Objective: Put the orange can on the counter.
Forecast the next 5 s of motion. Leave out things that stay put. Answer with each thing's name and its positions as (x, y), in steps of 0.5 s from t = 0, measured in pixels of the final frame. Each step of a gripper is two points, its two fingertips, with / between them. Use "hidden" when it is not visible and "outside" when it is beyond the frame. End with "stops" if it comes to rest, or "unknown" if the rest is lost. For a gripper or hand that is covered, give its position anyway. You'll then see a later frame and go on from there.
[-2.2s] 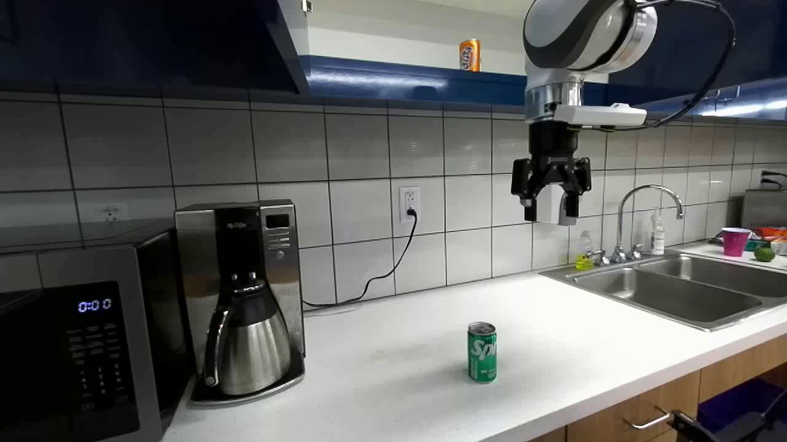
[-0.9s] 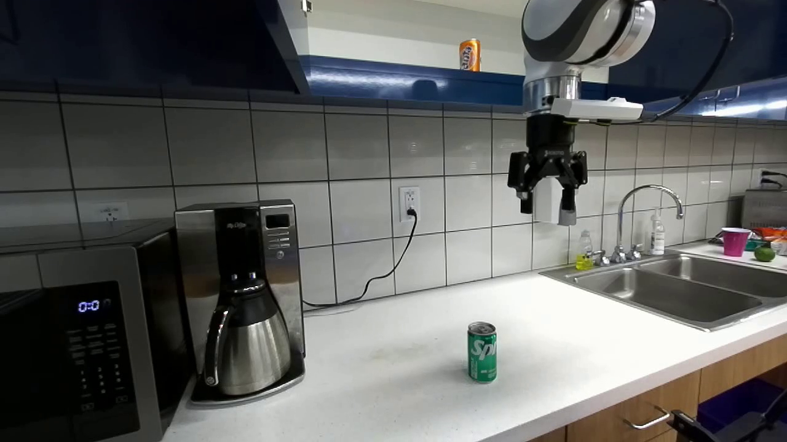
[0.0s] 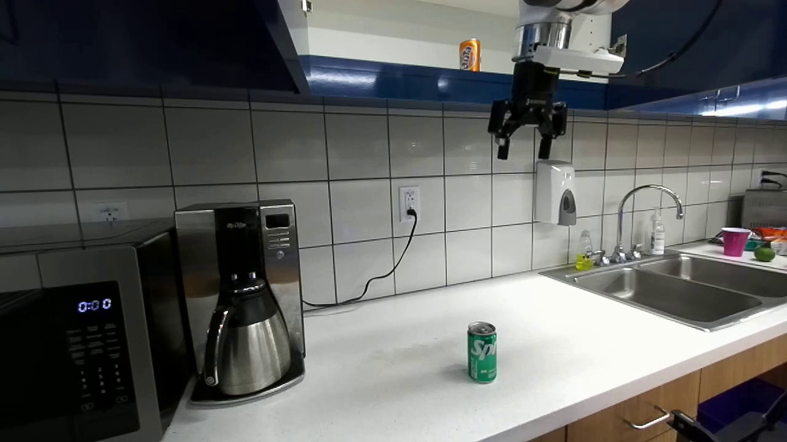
gripper: (541, 158)/(505, 160) (528, 123)/(492, 123) (524, 90)/(486, 89) (523, 65)/(485, 62) (517, 50)/(480, 46) (506, 53)/(470, 49) (502, 54)/(467, 52) (500, 59)/(465, 57) (495, 60)/(462, 59) (493, 59)/(460, 59) (489, 63)/(457, 62)

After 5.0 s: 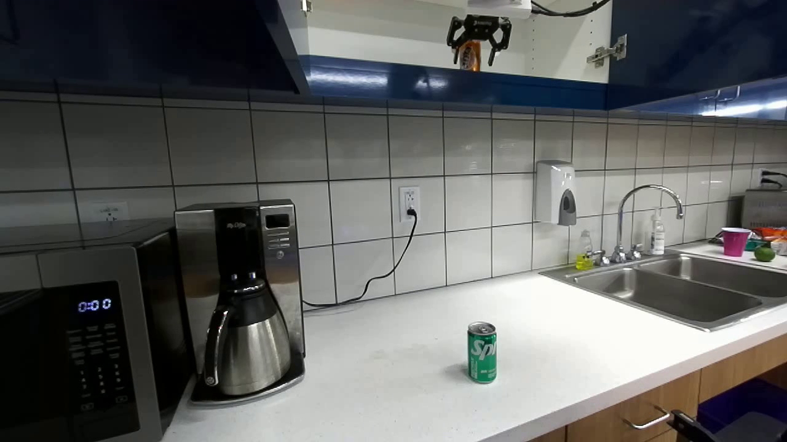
orange soda can: (470, 58) (468, 59) (467, 60) (466, 60) (464, 60) (462, 56) (470, 45) (487, 49) (502, 79) (515, 121) (522, 164)
gripper: (489, 63)/(457, 62) (485, 64)/(453, 63) (480, 70)/(448, 69) (471, 74)/(450, 73) (470, 74)/(449, 73) (468, 70)/(447, 69) (478, 52)/(456, 52) (498, 53)/(473, 53) (516, 86)/(490, 87) (534, 136)/(507, 139) (531, 165)/(505, 167)

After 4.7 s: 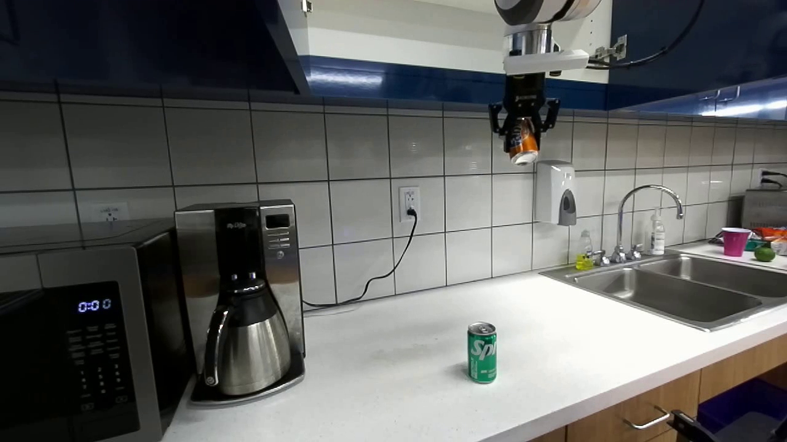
orange soda can: (521, 140) (522, 185) (523, 230) (519, 275) (513, 300) (507, 301) (505, 303) stops
gripper: (534, 149)/(508, 152) (530, 184)/(505, 186) (534, 239)/(511, 240) (530, 288)/(508, 290) (522, 309)/(501, 311) (515, 307)/(495, 309) (513, 312)/(493, 315) (515, 312)/(490, 315) (521, 310)/(489, 313) (539, 301)/(505, 305) (556, 305)/(522, 311)

